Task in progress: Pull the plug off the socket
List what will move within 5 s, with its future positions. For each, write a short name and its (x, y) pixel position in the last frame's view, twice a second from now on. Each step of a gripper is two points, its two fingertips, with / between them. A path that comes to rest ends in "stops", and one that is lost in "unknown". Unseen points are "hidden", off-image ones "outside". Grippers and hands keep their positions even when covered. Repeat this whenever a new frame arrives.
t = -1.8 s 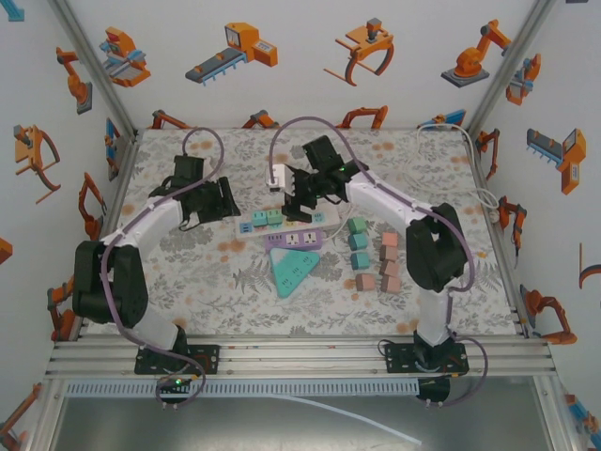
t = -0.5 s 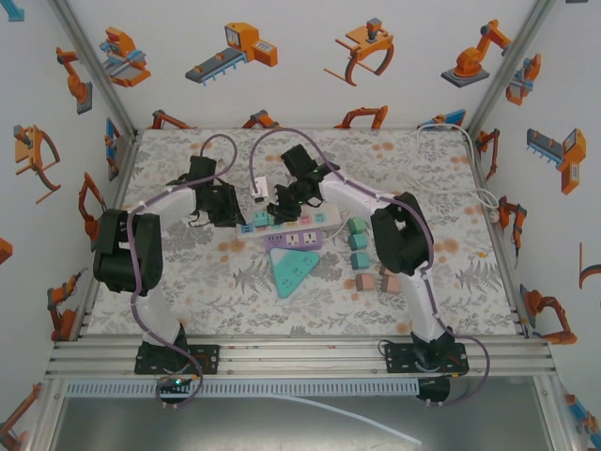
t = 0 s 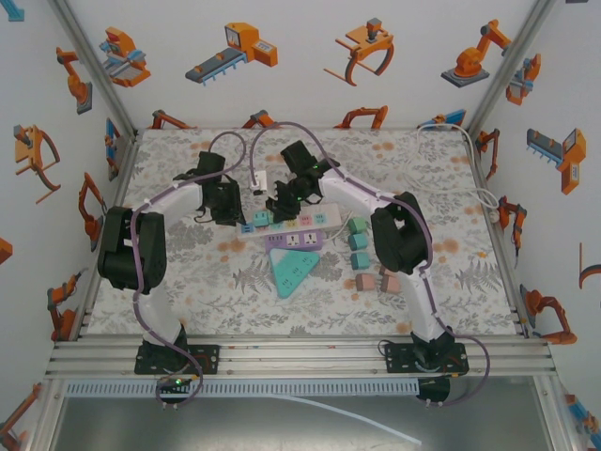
green cube plug: (275, 217) (274, 213) (279, 204) (321, 188) (368, 192) (380, 209) (383, 223) (385, 223) (387, 223) (387, 223) hidden
robot's left gripper: (236, 211)/(245, 210) (236, 211)/(245, 209) (233, 209)/(242, 208) (243, 197)/(254, 198) (285, 235)/(295, 250) (298, 229)/(311, 263) (299, 222)/(313, 258) (297, 222)/(312, 256) (294, 218)/(311, 252) (266, 199)/(294, 224) (210, 200)/(243, 201)
robot's right gripper: (264, 216)/(264, 207) (263, 212)/(263, 204) (266, 204)/(268, 195) (316, 168)/(323, 165) (380, 174)/(386, 178) (386, 199)/(392, 205) (388, 206)/(393, 211) (391, 205)/(400, 213) (399, 200)/(411, 209) (372, 173)/(387, 172) (298, 196)/(308, 173)

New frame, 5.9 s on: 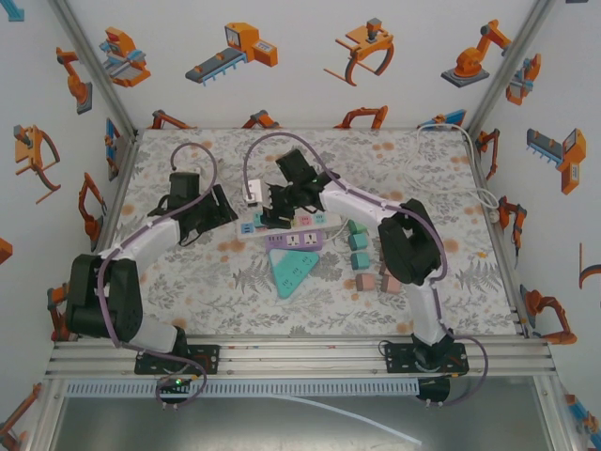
teal cube plug: (261, 218) (261, 218) (262, 218) (262, 216) (262, 209) (281, 196) (320, 205) (364, 252) (374, 290) (368, 300) (365, 294)
robot's left gripper: (215, 209)/(231, 203) (230, 211)/(239, 206) (235, 214)/(242, 210) (237, 213)/(246, 210) (237, 212)/(246, 210) (232, 191)/(244, 189) (236, 194)/(247, 199) (268, 232)/(278, 256) (285, 251)/(291, 289) stops
robot's right gripper: (257, 222)/(256, 204) (252, 222)/(251, 210) (251, 220)/(250, 211) (248, 215)/(248, 206) (245, 210)/(245, 201) (260, 174)/(267, 167) (319, 179)/(328, 178) (380, 230)/(388, 234) (387, 273)/(394, 279) (379, 282)/(385, 289) (378, 277)/(383, 284)

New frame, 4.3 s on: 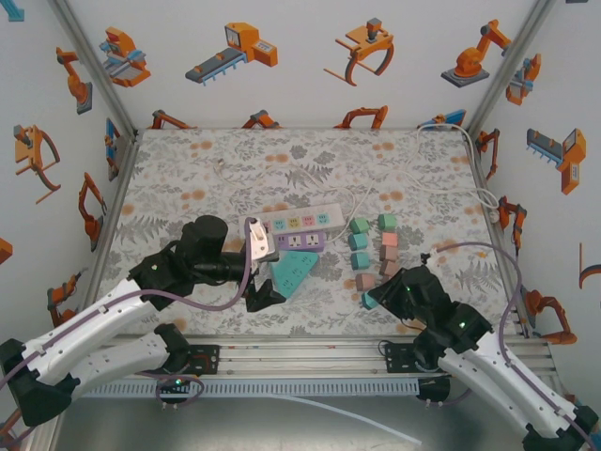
robot's left gripper: (284, 252)/(290, 291) (283, 250)/(290, 288) (284, 250)/(291, 287) (282, 250)/(290, 288) (281, 248)/(290, 286) (252, 215)/(278, 243) (186, 213)/(222, 218) (164, 225)/(200, 222) (158, 224)/(191, 219) (165, 211)/(196, 206) (169, 215)/(200, 211)
robot's right gripper: (381, 279)/(388, 285) (378, 280)/(384, 286) (378, 277)/(383, 284) (380, 280)/(388, 289) (386, 268)/(398, 281) (418, 221)/(454, 236) (427, 221)/(459, 235) (411, 211)/(443, 218) stops

